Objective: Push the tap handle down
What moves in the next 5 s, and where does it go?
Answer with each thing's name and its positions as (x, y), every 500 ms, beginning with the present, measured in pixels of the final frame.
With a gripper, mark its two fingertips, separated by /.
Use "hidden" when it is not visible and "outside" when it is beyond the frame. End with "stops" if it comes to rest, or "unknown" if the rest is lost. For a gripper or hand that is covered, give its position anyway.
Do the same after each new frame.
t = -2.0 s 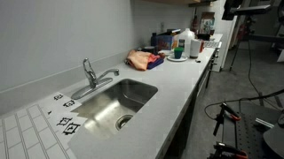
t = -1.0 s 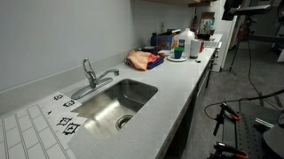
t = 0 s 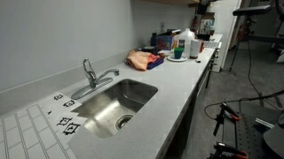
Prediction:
gripper: (194, 12)/(194, 14) (149, 10)/(138, 13) (113, 14)/(97, 22) (107, 16)/(90, 23) (106, 23)/(91, 31) (108, 40)/(95, 46) (103, 51)/(91, 58) (92, 50)/(78, 57) (86, 54)/(71, 61) (83, 59)/(68, 67) (87, 64)/(71, 72)

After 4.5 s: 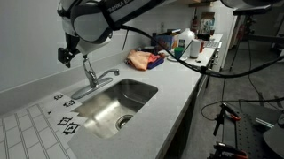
chrome tap handle: (89, 69) (91, 70) (92, 71) stops
gripper: (83, 58)/(68, 66) (86, 63)/(71, 72) (94, 67)/(79, 76) (99, 69)/(85, 78) (99, 67)/(85, 75) (95, 58)/(81, 66) (103, 50)/(88, 57) (115, 42)/(101, 48) (132, 38)/(118, 43) (147, 41)/(135, 46) (144, 41)/(131, 46)

